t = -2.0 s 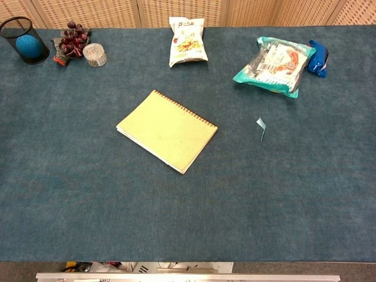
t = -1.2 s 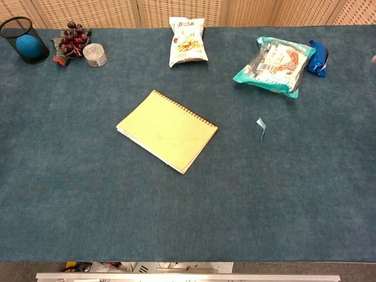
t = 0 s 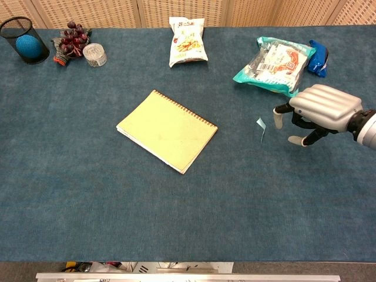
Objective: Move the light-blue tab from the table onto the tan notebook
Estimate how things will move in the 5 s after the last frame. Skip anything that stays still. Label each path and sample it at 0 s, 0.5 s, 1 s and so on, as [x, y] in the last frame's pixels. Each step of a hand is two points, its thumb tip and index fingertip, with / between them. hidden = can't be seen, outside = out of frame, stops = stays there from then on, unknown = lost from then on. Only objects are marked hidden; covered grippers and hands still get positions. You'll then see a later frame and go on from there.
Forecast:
light-blue tab: [262, 129] [262, 129] [262, 129] [262, 129] [262, 129] [262, 129] [262, 131] [246, 128] [194, 128] [164, 133] [157, 140]
right robot hand: [289, 139]/[279, 127] [274, 139]/[264, 129] [269, 140]/[260, 131] [265, 136]/[258, 132] [265, 137]/[258, 133] [264, 137]/[260, 134] [262, 137]/[260, 134] [243, 132]/[243, 129] [192, 130]/[192, 128] [162, 135]/[162, 132] [155, 141]/[155, 139]

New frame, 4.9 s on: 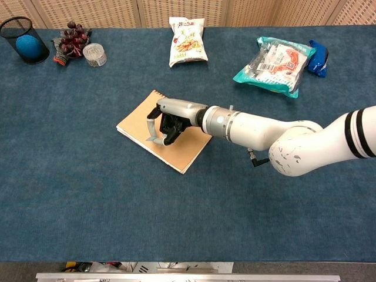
light-blue tab: [156, 139] [162, 143] [161, 143] [161, 143] [165, 144] [168, 145] stops
left robot hand: outside outside outside outside outside outside outside [0, 118]/[5, 75] [39, 140]/[69, 110] [88, 156]/[127, 132] [125, 165]/[166, 147]
right robot hand: [154, 140]/[154, 137] [160, 146]/[159, 143] [164, 146]/[159, 131] [167, 156]/[166, 142] [172, 165]/[172, 151] [171, 165]/[172, 150] [187, 128]/[180, 115] [245, 70]/[236, 58] [280, 45]/[269, 37] [294, 35]/[282, 26] [301, 31]/[288, 21]

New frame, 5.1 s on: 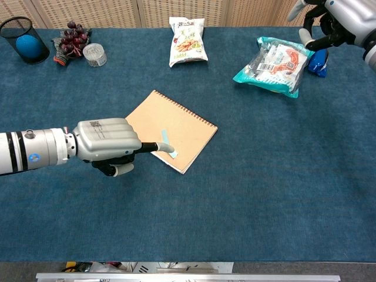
left robot hand: [132, 166]/[173, 150] [133, 162]/[169, 146] [133, 164]/[169, 149] [134, 164]/[170, 150] [133, 165]/[169, 151] [136, 165]/[173, 151] [138, 169]/[175, 155] [140, 170]/[176, 157] [141, 171]/[177, 157] stops
right robot hand: [302, 31]/[289, 20] [310, 28]/[295, 19] [313, 28]/[298, 18] [315, 28]/[300, 18] [318, 26]/[303, 16] [322, 24]/[307, 14] [325, 23]/[310, 13] [329, 21]/[314, 11] [333, 20]/[318, 10] [336, 20]/[321, 9] [337, 20]/[322, 9]

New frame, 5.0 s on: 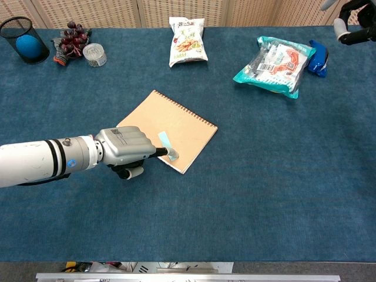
left robot hand: [143, 169]/[178, 157] [143, 171]/[178, 157] [140, 169]/[175, 155] [135, 170]/[170, 155] [136, 171]/[172, 156] [137, 174]/[172, 159] [138, 174]/[173, 159] [139, 170]/[175, 156] [140, 176]/[176, 160] [131, 167]/[168, 148] [97, 144]/[132, 118]
right robot hand: [337, 20]/[322, 9] [340, 19]/[324, 8] [339, 19]/[323, 9] [336, 20]/[321, 10] [338, 20]/[322, 9] [338, 20]/[323, 9] [339, 20]/[323, 9] [341, 20]/[325, 9] [342, 20]/[326, 9] [353, 14]/[337, 2] [375, 19]/[367, 5]

